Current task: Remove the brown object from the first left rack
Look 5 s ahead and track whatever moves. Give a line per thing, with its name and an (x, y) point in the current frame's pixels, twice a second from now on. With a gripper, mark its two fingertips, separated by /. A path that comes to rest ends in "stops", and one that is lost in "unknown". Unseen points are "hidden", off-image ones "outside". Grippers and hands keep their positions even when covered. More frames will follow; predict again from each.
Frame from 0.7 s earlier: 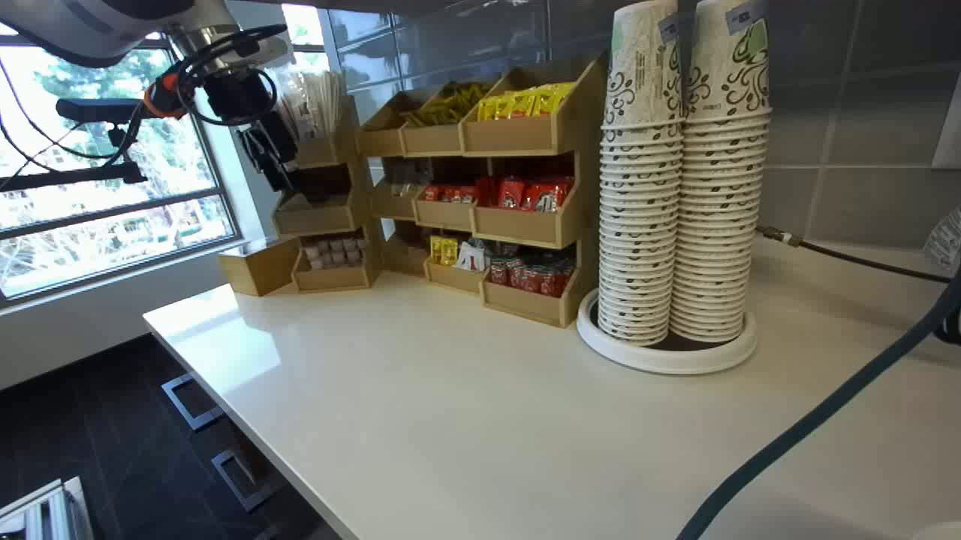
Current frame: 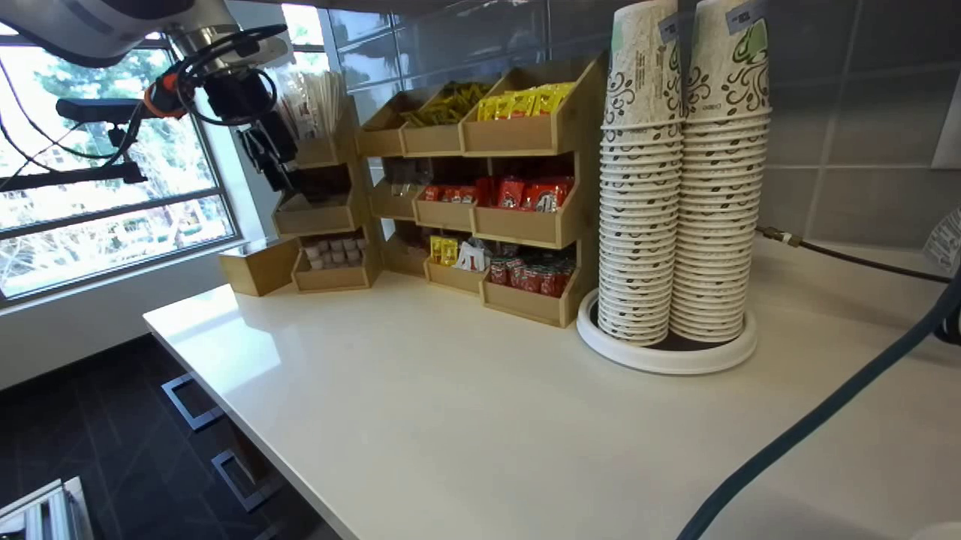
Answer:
gripper: (300, 186)/(283, 190) (300, 191)/(286, 181) (286, 217)/(277, 193) (296, 221)/(292, 190) (297, 223)/(298, 188) (298, 223)/(302, 191) (300, 221)/(304, 196) (300, 222)/(306, 187) (299, 220)/(306, 189) (300, 210)/(304, 194) (300, 211)/(302, 203)

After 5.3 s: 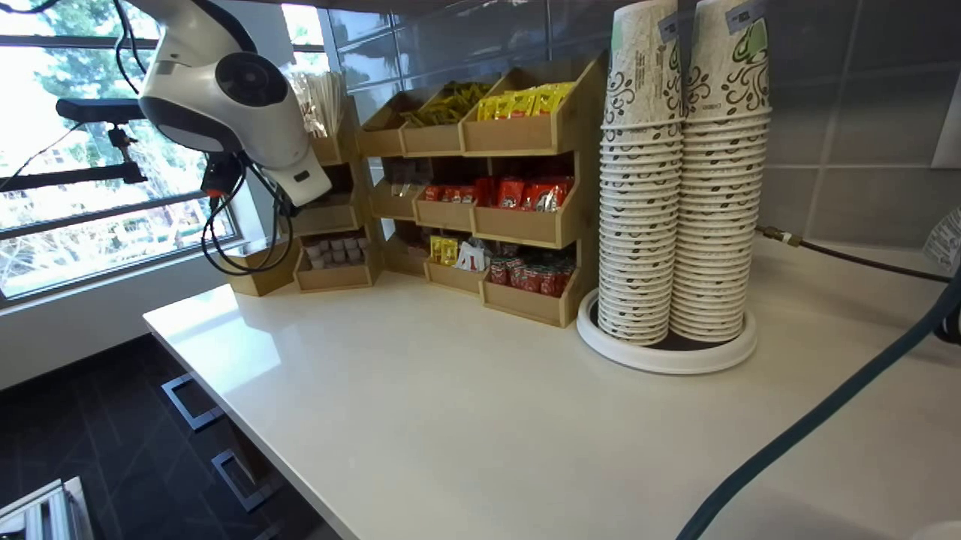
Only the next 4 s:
brown packet: hidden hidden hidden (284, 199) (266, 231) (260, 278) (284, 311) (315, 342) (315, 342)
gripper: (302, 207)/(302, 206) (303, 203)/(303, 202) (295, 191)/(295, 191) (280, 184)/(280, 184) (272, 222)/(272, 221) (263, 267)/(263, 266) (263, 293)/(270, 284) (261, 297)/(280, 273) (263, 288)/(283, 260)

